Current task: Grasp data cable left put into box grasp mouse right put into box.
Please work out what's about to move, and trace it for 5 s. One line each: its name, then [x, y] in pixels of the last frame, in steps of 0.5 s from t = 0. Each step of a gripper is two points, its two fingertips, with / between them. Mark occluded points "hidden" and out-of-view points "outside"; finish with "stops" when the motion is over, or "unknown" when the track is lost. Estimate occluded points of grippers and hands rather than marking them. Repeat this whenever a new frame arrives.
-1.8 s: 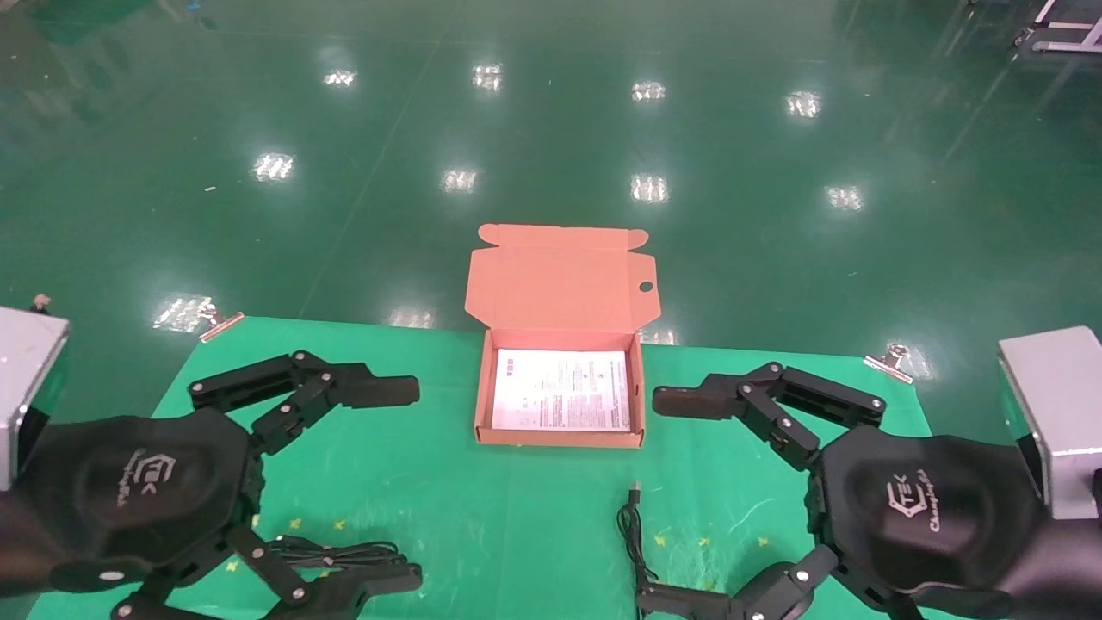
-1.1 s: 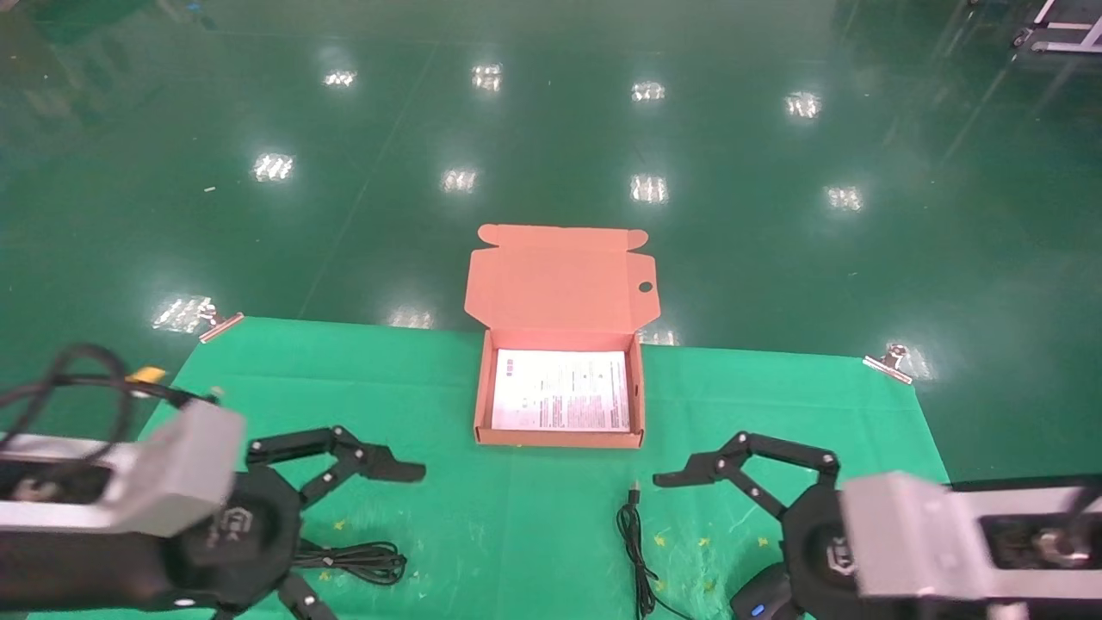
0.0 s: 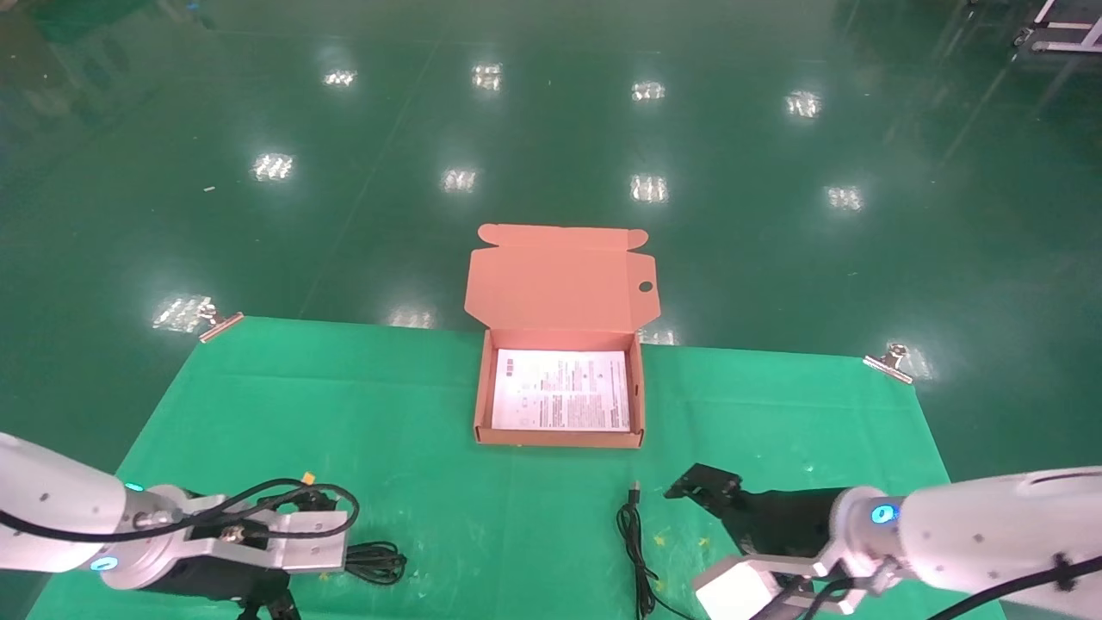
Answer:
coiled black data cable: [336, 558] [336, 558] [336, 558] [336, 558] [336, 558] [336, 558] [339, 550] [339, 548] [329, 536] [308, 453] [335, 330]
black wired mouse: [768, 598] hidden hidden hidden hidden hidden hidden hidden [768, 601] [782, 558] [698, 331]
robot's left gripper: outside/[333, 548] [315, 601]/[324, 528] [313, 593]/[321, 524] [307, 596]/[314, 527] [309, 593]/[315, 530] [314, 582]/[317, 542] [317, 569]/[318, 555] [317, 566]/[317, 558] [306, 552]/[307, 544] [289, 471]/[290, 463] [311, 343]/[311, 336]
robot's right gripper: [712, 582]/[672, 519] [676, 574]/[638, 517] [661, 582]/[622, 528] [655, 592]/[617, 539] [652, 589]/[618, 541] [642, 579]/[622, 550] [634, 568]/[627, 559] [633, 563]/[631, 560] [656, 531]/[654, 529] [723, 427]/[722, 424] [748, 249]/[747, 246]

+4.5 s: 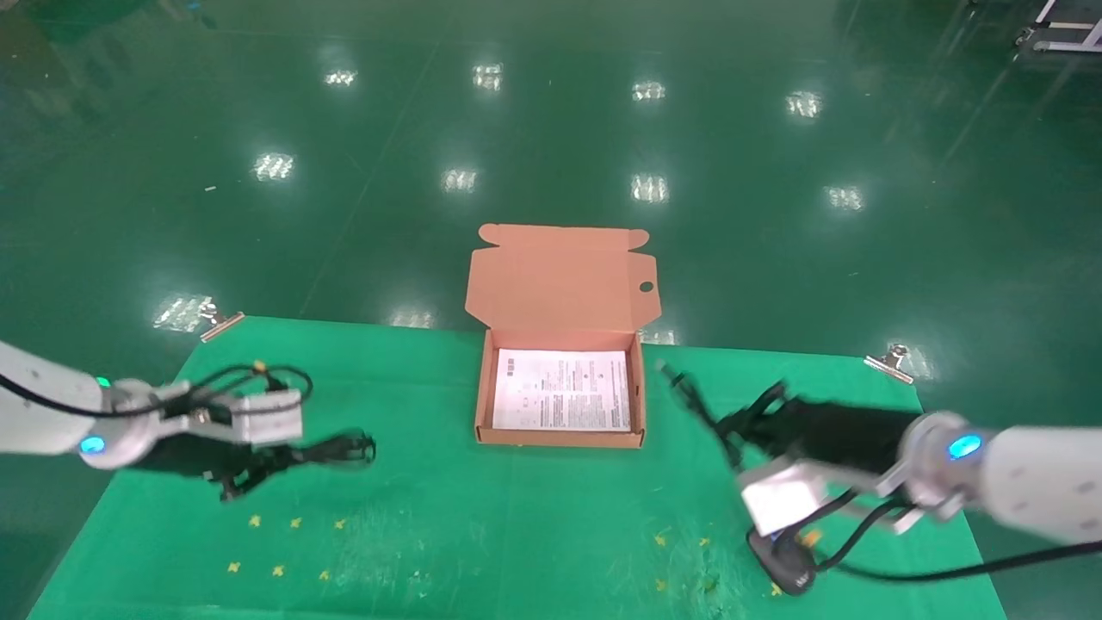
coiled black data cable: [308, 453] [335, 330] [362, 221] [367, 193] [349, 210] [331, 227] [320, 238] [320, 238] [324, 246] [336, 260] [455, 296]
black wired mouse: [782, 558] [698, 331] [635, 286] [513, 223] [522, 285] [532, 347] [539, 387] stops
robot's left gripper: [289, 471]/[290, 463] [311, 343]/[311, 336] [337, 236]/[337, 228] [337, 210]/[336, 201] [300, 245]/[298, 237] [289, 254]/[288, 246] [289, 254]/[288, 247] [289, 254]/[288, 247] [296, 263]/[295, 256] [305, 278]/[304, 270] [431, 308]/[431, 301]
robot's right gripper: [723, 427]/[722, 424] [748, 249]/[747, 246] [614, 140]/[613, 136] [535, 126]/[534, 122] [528, 207]/[527, 204] [522, 289]/[521, 286] [555, 340]/[554, 337] [555, 351]/[553, 344] [561, 341]/[553, 316] [564, 340]/[541, 298] [645, 297]/[629, 243]

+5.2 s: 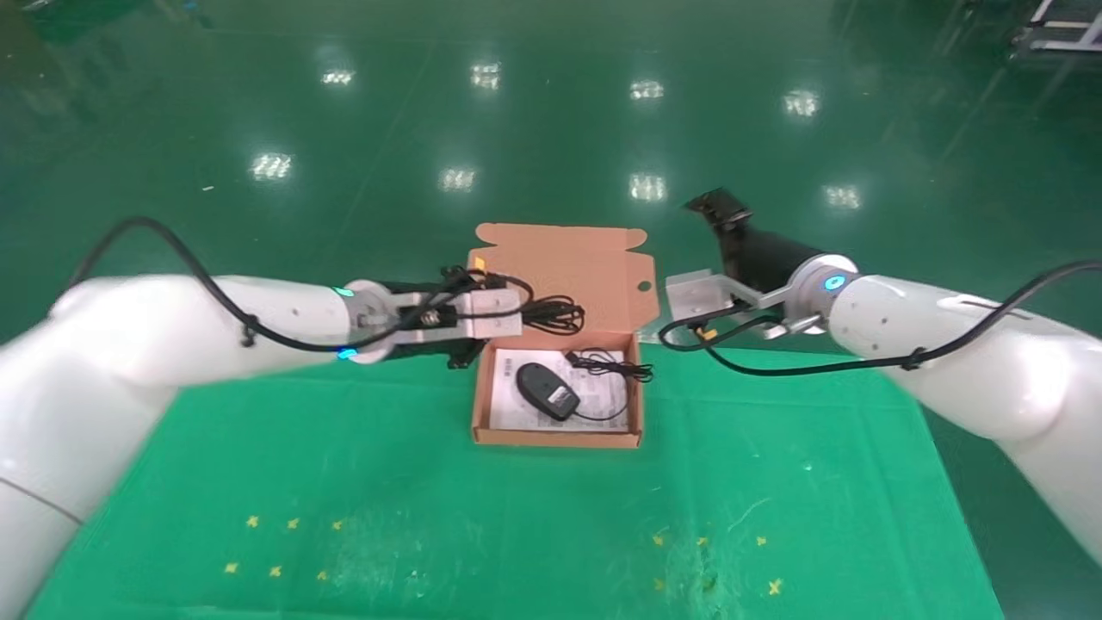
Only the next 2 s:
coiled black data cable: [523, 315] [535, 336] [546, 357] [554, 374] [554, 374]
robot's left gripper: [485, 322]/[485, 315] [536, 337]/[536, 330] [535, 336]/[535, 322] [520, 220]/[515, 182] [508, 248]/[488, 187]
robot's right gripper: [692, 278]/[679, 221] [739, 259]/[728, 198] [738, 260]/[727, 199] [742, 201]/[730, 136] [724, 262]/[724, 193]

